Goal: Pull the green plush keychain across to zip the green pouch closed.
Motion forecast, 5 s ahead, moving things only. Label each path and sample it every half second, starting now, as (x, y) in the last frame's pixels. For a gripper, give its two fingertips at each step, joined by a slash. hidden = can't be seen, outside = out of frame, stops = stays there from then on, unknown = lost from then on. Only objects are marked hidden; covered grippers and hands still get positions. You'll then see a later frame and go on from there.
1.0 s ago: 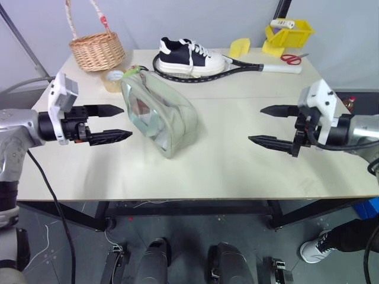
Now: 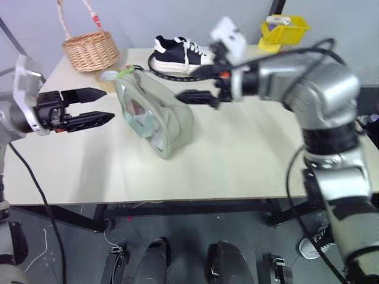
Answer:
green zippered pouch: (155, 112) (151, 113) (151, 115) (170, 128) (183, 114) (184, 127) (186, 130) (190, 130) stops
green plush keychain: (125, 72) (121, 73) (107, 84) (117, 109) (138, 90) (139, 102) (137, 110) stops
left gripper: (107, 93)/(115, 115) (92, 91)/(100, 114) (91, 90)/(100, 113) (97, 90)/(106, 113) (103, 92)/(110, 114) (106, 92)/(112, 115) (107, 93)/(113, 116) (111, 96)/(116, 119) (114, 96)/(118, 120) (120, 99)/(124, 122) (125, 95)/(136, 107)
right gripper: (189, 74)/(175, 97) (144, 97)/(137, 112) (148, 102)/(145, 107) (184, 106)/(181, 115) (194, 104)/(191, 111) (199, 115)/(195, 123) (203, 119)/(201, 127) (208, 117)/(206, 129) (211, 109)/(212, 140) (230, 118)/(229, 131) (232, 118)/(228, 125)

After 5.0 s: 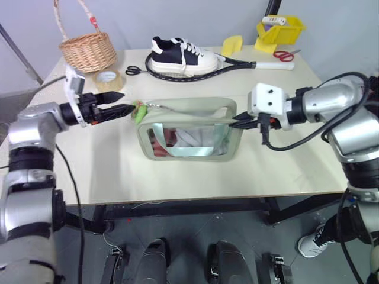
green plush keychain: (139, 112) (154, 107) (169, 102) (182, 100) (183, 101) (184, 103) (185, 105) (186, 101) (272, 90) (252, 141) (246, 144)
left gripper: (125, 95)/(136, 107) (145, 92)/(152, 101) (165, 90)/(168, 94) (175, 87)/(177, 93) (154, 107)/(157, 114) (143, 120)/(146, 124) (144, 119)/(147, 123) (145, 119)/(149, 123) (144, 119)/(147, 123) (146, 122)/(149, 126) (146, 122)/(149, 126)
right gripper: (232, 118)/(228, 125) (231, 117)/(227, 125) (230, 116)/(226, 124) (229, 115)/(226, 122) (229, 115)/(225, 122) (227, 115)/(225, 125) (198, 64)/(189, 98) (188, 99)/(184, 107) (272, 86)/(268, 92) (252, 139)/(250, 144) (254, 121)/(246, 134)

